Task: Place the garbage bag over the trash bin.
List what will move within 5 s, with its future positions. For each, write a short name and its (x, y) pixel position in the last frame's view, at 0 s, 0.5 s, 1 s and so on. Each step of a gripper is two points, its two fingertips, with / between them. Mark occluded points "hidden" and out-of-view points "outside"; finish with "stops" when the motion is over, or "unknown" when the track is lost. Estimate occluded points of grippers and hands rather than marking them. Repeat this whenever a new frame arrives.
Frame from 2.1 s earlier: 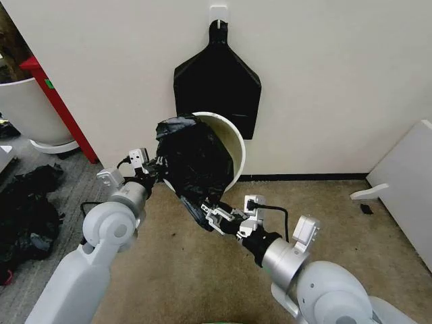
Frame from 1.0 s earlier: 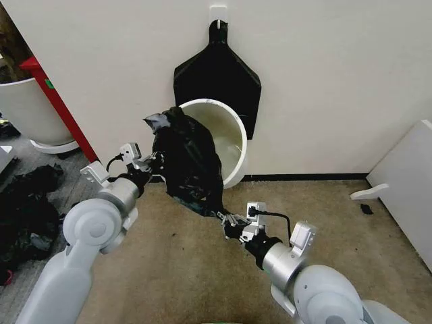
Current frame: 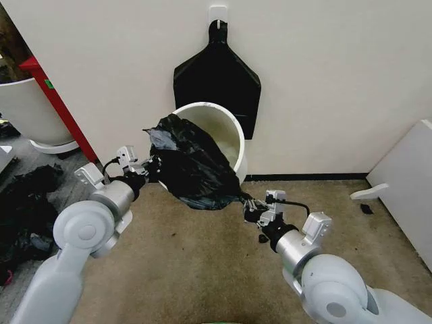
black garbage bag: (193, 163) (189, 167) (185, 172) (189, 182) (190, 186) (190, 188) (191, 193) (193, 197) (198, 195) (203, 191) (203, 187)
white round trash bin: (203, 148) (196, 154) (193, 161) (197, 171) (198, 174) (199, 176) (200, 181) (202, 188) (203, 193) (204, 191) (203, 186)
robot's left gripper: (163, 151)/(163, 151) (161, 153)/(161, 153) (154, 151)/(155, 150) (162, 158)/(163, 158) (165, 159)/(166, 159) (164, 158)/(165, 158) (166, 163)/(167, 163) (168, 168)/(168, 168) (171, 171)/(171, 172) (171, 169)/(172, 169) (164, 170)/(165, 170)
robot's right gripper: (238, 190)/(238, 190) (243, 192)/(236, 192) (255, 181)/(233, 187) (223, 151)/(193, 163) (209, 149)/(181, 150) (201, 157)/(177, 158) (200, 154)/(192, 154) (210, 147)/(210, 147) (233, 146)/(233, 146) (249, 153)/(245, 154) (276, 139)/(256, 141)

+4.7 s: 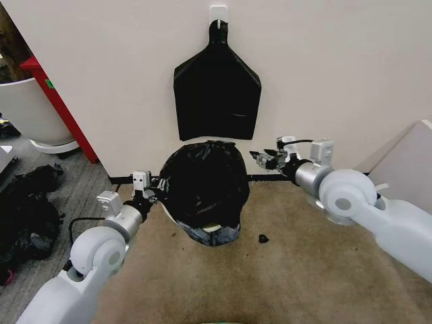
black garbage bag: (205, 190) (202, 185) (199, 180) (199, 178) (201, 178) (203, 179) (204, 175) (205, 172) (203, 166) (201, 156) (203, 149)
white round trash bin: (205, 190) (202, 184) (199, 178) (199, 177) (200, 178) (201, 179) (201, 176) (202, 173) (200, 168) (199, 159) (201, 151)
robot's left gripper: (171, 169)/(171, 169) (159, 165)/(160, 165) (161, 162)/(161, 162) (163, 160)/(164, 160) (165, 161)/(165, 161) (166, 162)/(166, 162) (167, 164)/(167, 164) (165, 162)/(166, 162) (164, 158)/(165, 158) (159, 152)/(160, 151) (162, 147)/(163, 147)
robot's right gripper: (259, 152)/(249, 153) (268, 147)/(241, 150) (254, 162)/(226, 169) (250, 166)/(228, 170) (242, 167)/(236, 169) (243, 168)/(240, 168) (253, 165)/(251, 165) (256, 168)/(256, 168) (262, 164)/(255, 164) (274, 163)/(254, 156) (241, 193)/(228, 169)

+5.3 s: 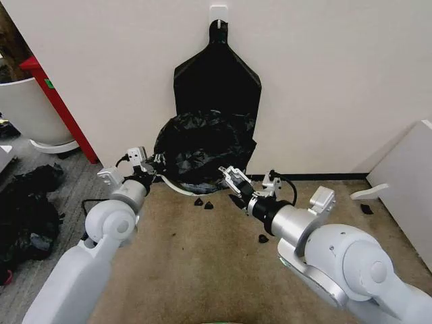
black garbage bag: (204, 150) (205, 150) (206, 149) (203, 152) (202, 152) (205, 155) (207, 158) (207, 162) (201, 167) (199, 172) (206, 194)
white round trash bin: (202, 153) (202, 153) (202, 153) (202, 152) (202, 151) (204, 155) (206, 158) (206, 162) (200, 166) (199, 171) (206, 190)
robot's left gripper: (163, 147)/(164, 147) (164, 147)/(165, 147) (165, 147)/(165, 147) (165, 145)/(165, 145) (165, 143)/(165, 143) (167, 145)/(167, 145) (170, 152)/(171, 152) (170, 157)/(171, 157) (165, 163)/(166, 163) (165, 163)/(165, 163) (172, 180)/(172, 180)
robot's right gripper: (229, 192)/(217, 167) (221, 185)/(214, 172) (217, 183)/(217, 183) (207, 203)/(207, 203) (209, 213)/(209, 213) (218, 215)/(217, 215) (224, 212)/(224, 212) (230, 217)/(229, 217) (241, 232)/(227, 230) (259, 227)/(233, 222) (263, 173)/(239, 176)

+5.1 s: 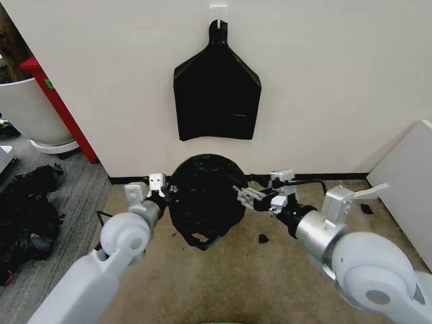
black garbage bag: (208, 198) (215, 198) (222, 197) (227, 197) (225, 195) (228, 195) (229, 197) (228, 195) (227, 195) (220, 195) (209, 195)
white round trash bin: (208, 194) (215, 194) (222, 194) (227, 194) (225, 193) (228, 193) (229, 194) (227, 193) (226, 192) (219, 193) (209, 193)
robot's left gripper: (175, 182)/(176, 182) (190, 182)/(190, 182) (194, 178)/(194, 178) (195, 176)/(195, 176) (189, 174)/(189, 174) (191, 173)/(191, 173) (190, 176)/(191, 176) (189, 171)/(189, 171) (189, 172)/(189, 172) (182, 179)/(183, 179) (175, 180)/(175, 180)
robot's right gripper: (253, 175)/(233, 180) (221, 190)/(217, 191) (220, 186)/(220, 186) (218, 188)/(218, 188) (222, 190)/(222, 190) (223, 191)/(223, 191) (226, 193)/(226, 193) (224, 194)/(224, 194) (224, 195)/(224, 195) (225, 191)/(214, 190) (229, 164)/(200, 165)

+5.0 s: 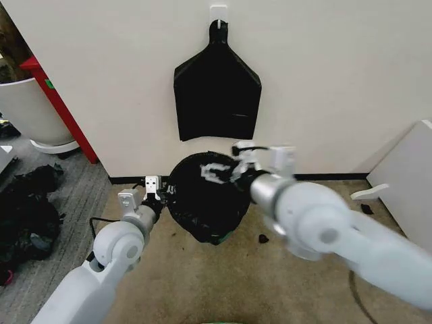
robot's right gripper: (229, 164)/(200, 165) (254, 171)/(225, 178) (253, 172)/(231, 177) (246, 175)/(240, 176) (247, 174)/(244, 175) (247, 171)/(247, 171) (241, 172)/(227, 176) (253, 175)/(224, 183) (249, 175)/(234, 178) (246, 175)/(246, 175) (246, 173)/(246, 173)

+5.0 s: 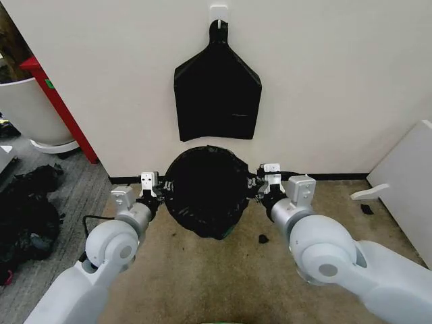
black garbage bag: (207, 191) (208, 189) (209, 188) (210, 187) (208, 186) (206, 187) (205, 187) (204, 187) (203, 187) (212, 202) (221, 217)
white round trash bin: (206, 189) (207, 189) (207, 189) (208, 187) (206, 186) (205, 186) (205, 186) (204, 186) (203, 187) (212, 201) (221, 216)
robot's left gripper: (173, 175)/(173, 175) (175, 176)/(176, 176) (176, 174)/(176, 174) (175, 174)/(176, 174) (174, 173)/(175, 172) (174, 175)/(174, 175) (174, 173)/(174, 173) (171, 176)/(172, 176) (169, 173)/(169, 173) (180, 204)/(180, 204) (192, 210)/(193, 210)
robot's right gripper: (246, 173)/(246, 173) (248, 167)/(248, 167) (247, 169)/(246, 169) (250, 171)/(250, 171) (255, 174)/(247, 174) (267, 177)/(244, 178) (276, 177)/(251, 180) (274, 178)/(247, 181) (280, 189)/(253, 193) (286, 175)/(257, 176) (282, 170)/(253, 171)

